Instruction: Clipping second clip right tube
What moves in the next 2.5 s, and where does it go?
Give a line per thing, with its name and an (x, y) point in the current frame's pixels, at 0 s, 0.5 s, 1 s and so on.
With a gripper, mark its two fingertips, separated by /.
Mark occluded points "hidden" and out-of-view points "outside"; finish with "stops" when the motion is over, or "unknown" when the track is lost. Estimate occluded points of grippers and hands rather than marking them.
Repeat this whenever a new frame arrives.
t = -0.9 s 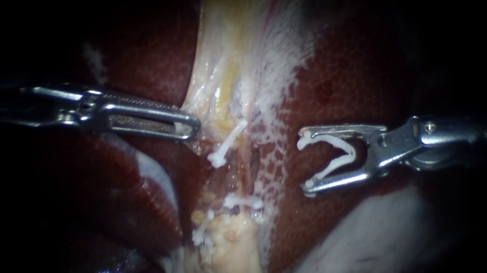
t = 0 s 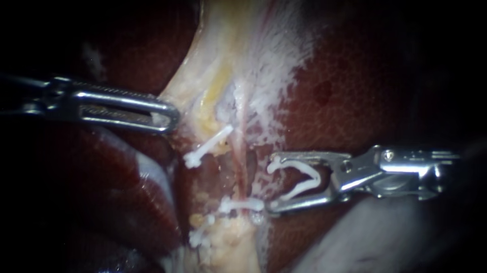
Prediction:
white surgical clip: (294, 180) (268, 193) (241, 205) (234, 209) stops
gallbladder tissue: (215, 76) (210, 77) (205, 79) stops
left gripper: (177, 113)/(174, 126) (169, 114)/(166, 127) (161, 114)/(157, 127) stops
right gripper: (272, 158)/(269, 210) (247, 174)/(243, 221) (222, 189)/(217, 233) (215, 199)/(208, 226) (214, 205)/(207, 220) (215, 206)/(208, 221)

